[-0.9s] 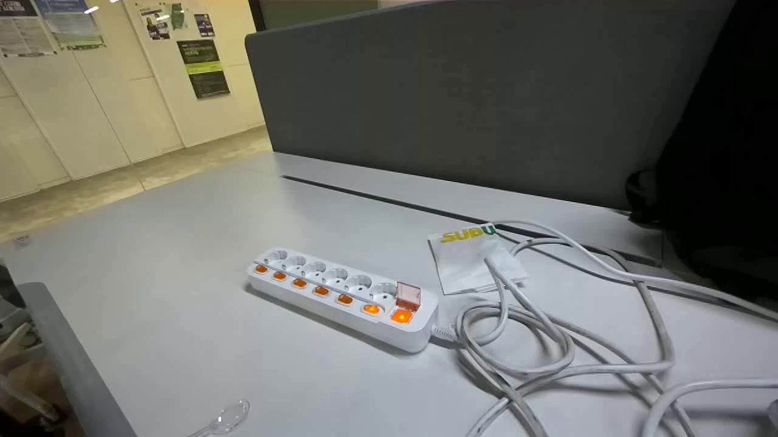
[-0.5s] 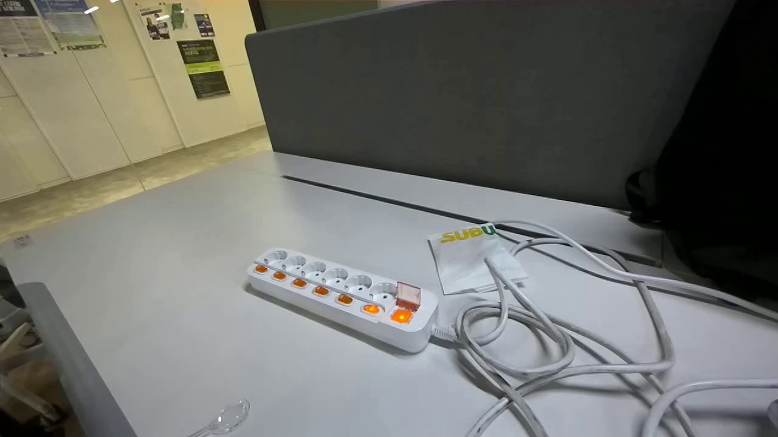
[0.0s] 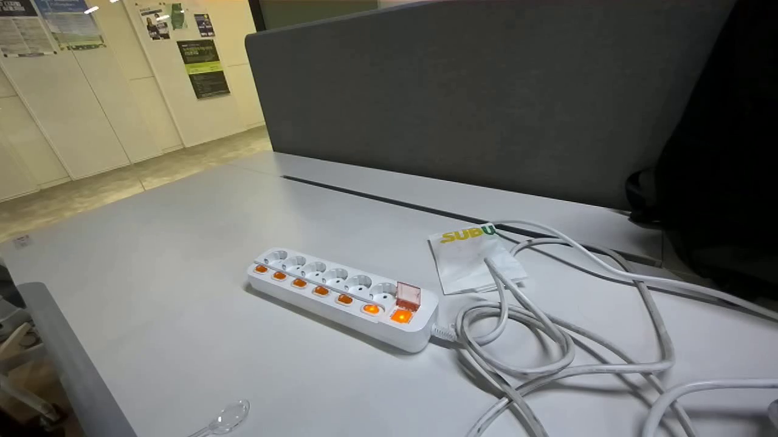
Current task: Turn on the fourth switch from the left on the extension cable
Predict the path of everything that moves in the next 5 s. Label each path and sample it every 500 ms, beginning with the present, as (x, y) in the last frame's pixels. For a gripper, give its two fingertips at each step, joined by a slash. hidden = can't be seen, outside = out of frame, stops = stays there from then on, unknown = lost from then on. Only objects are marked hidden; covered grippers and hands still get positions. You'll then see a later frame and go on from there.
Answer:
gripper: outside outside (241, 150)/(194, 144) (287, 221)/(275, 219) (312, 242)/(311, 242) (313, 245)/(313, 245) (312, 269)/(311, 269) (326, 289)/(326, 289) (321, 285)/(321, 285) (322, 281)/(321, 281) (328, 281)/(328, 281)

